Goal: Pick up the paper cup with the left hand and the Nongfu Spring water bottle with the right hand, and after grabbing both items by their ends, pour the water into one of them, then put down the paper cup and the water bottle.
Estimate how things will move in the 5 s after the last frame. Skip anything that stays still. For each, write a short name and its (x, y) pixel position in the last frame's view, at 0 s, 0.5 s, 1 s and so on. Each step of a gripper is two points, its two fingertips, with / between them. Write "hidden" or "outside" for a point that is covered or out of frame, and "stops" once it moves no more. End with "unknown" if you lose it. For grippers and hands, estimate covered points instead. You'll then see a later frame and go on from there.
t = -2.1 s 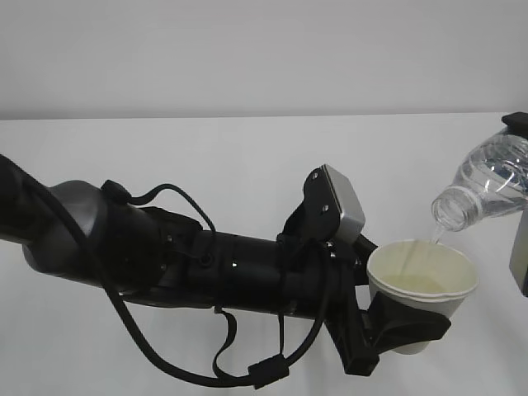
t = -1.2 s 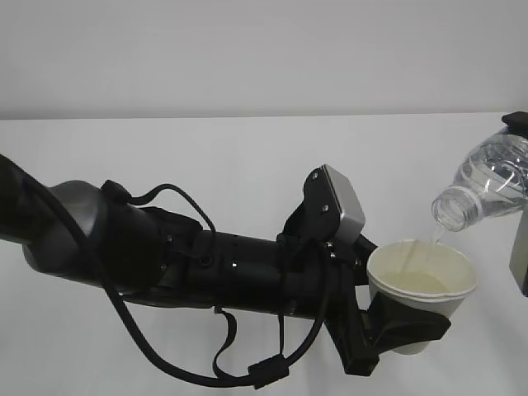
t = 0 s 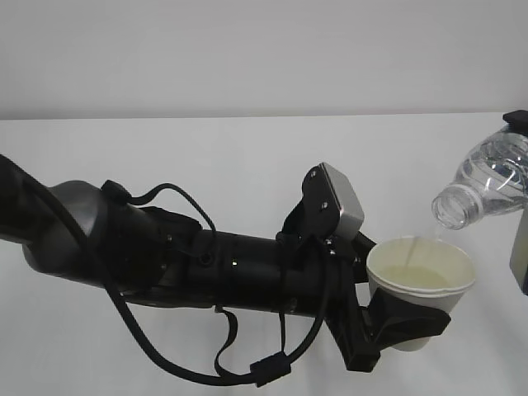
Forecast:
white paper cup: (419, 290) (419, 290) (418, 290) (418, 290) (421, 285) (427, 275) (430, 269) stops
clear water bottle with green label: (508, 170) (508, 170) (508, 170) (509, 169) (511, 165) (515, 157) (520, 145) (526, 136) (526, 151) (526, 174) (526, 194)
robot's left gripper: (423, 281)/(448, 322) (423, 281)/(448, 321) (423, 281)/(448, 321) (423, 280)/(448, 320) (423, 279)/(448, 320) (436, 257)/(462, 297) (433, 259)/(459, 298) (436, 258)/(462, 298) stops
robot's right gripper: (501, 158)/(509, 117) (501, 158)/(509, 117) (501, 158)/(509, 117) (503, 156)/(512, 115) (502, 157)/(513, 115) (499, 157)/(518, 114) (495, 155)/(524, 114) (496, 149)/outside (495, 139)/outside (503, 138)/outside (518, 169)/outside

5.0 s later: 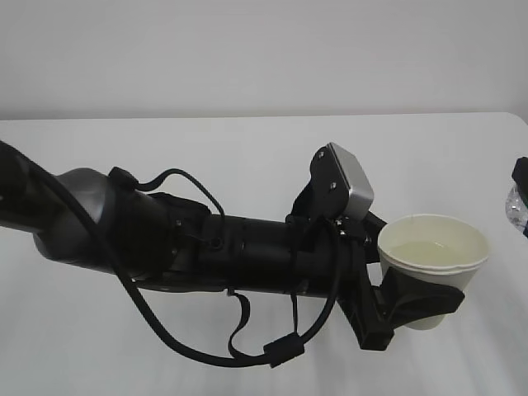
white paper cup: (431, 269) (432, 268) (433, 268) (435, 267) (434, 267) (431, 264) (422, 257) stops
clear water bottle with green label: (526, 194) (522, 201) (518, 208) (515, 211) (504, 201) (486, 185) (474, 182) (471, 184) (468, 185) stops
robot's left gripper: (437, 258)/(463, 297) (438, 257)/(464, 297) (439, 257)/(465, 297) (442, 256)/(468, 296) (442, 256)/(468, 296) (440, 255)/(466, 294) (429, 246)/(454, 283) stops
robot's right gripper: (518, 167)/outside (508, 192)/outside (488, 210)/(525, 207) (478, 211)/(514, 210) (462, 212)/(496, 211) (446, 201)/(477, 200) (435, 196)/(464, 195) (431, 198)/(467, 196) (428, 197)/(470, 195) (434, 192)/(477, 190) (455, 222)/(503, 220)

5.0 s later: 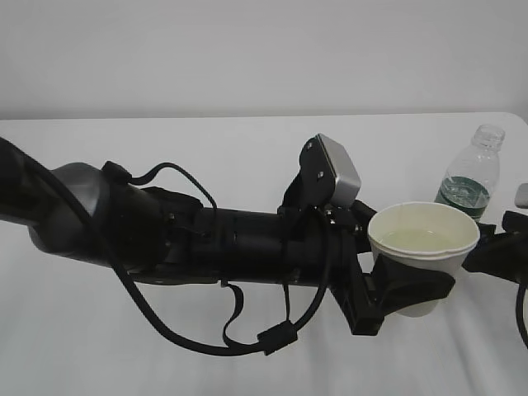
white paper cup: (422, 257) (400, 231) (377, 206) (354, 181) (349, 194) (317, 198) (271, 220) (247, 224) (216, 219) (175, 204) (143, 193)
robot's left gripper: (429, 246)/(454, 283) (427, 237)/(454, 272) (425, 212)/(454, 240) (365, 173)/(390, 192) (358, 183)/(381, 204) (328, 189)/(348, 208) (282, 211)/(301, 229) (255, 217)/(276, 235) (222, 215)/(246, 227) (174, 198)/(203, 205) (136, 192)/(167, 194)
robot's right gripper: (453, 221)/(500, 219) (492, 227)/outside (500, 217)/outside (499, 218)/outside (498, 219)/outside (498, 219)/outside (498, 219)/outside (498, 219)/outside (494, 228)/outside stops

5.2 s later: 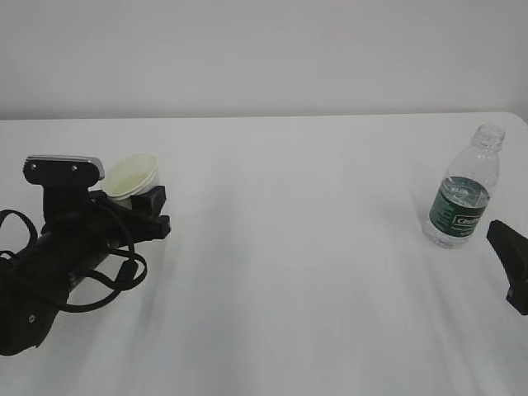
white paper cup: (134, 191) (119, 200) (115, 192) (120, 189) (125, 196) stops
robot's left gripper: (134, 192)/(165, 193) (121, 206)/(151, 206) (112, 188)/(142, 188) (121, 184)/(151, 184) (126, 194)/(154, 194) (119, 195)/(161, 195) (114, 203)/(158, 204) (104, 218)/(149, 221) (93, 205)/(138, 208) (87, 148)/(130, 151) (63, 127)/(109, 126)
robot's right gripper: (493, 229)/outside (491, 229)/outside (489, 230)/outside (488, 231)/outside (487, 231)/outside (487, 231)/outside (487, 231)/outside (487, 231)/outside (482, 233)/outside (467, 195)/(517, 180) (467, 161)/(517, 151)

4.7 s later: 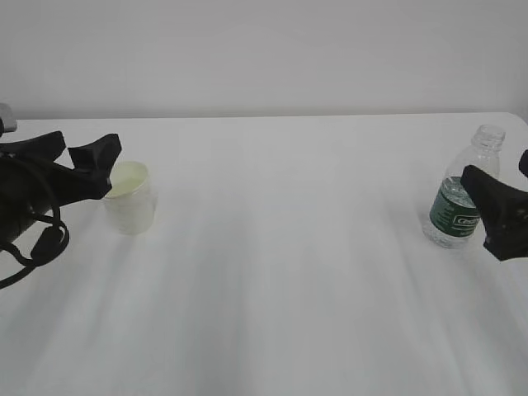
robot's left gripper: (76, 139)/(120, 140) (54, 118)/(100, 116) (14, 88)/(63, 83) outside/(19, 71) outside outside outside outside stops
robot's right gripper: (467, 176)/(518, 161) (472, 157)/(523, 146) (514, 128)/outside outside outside outside outside stops

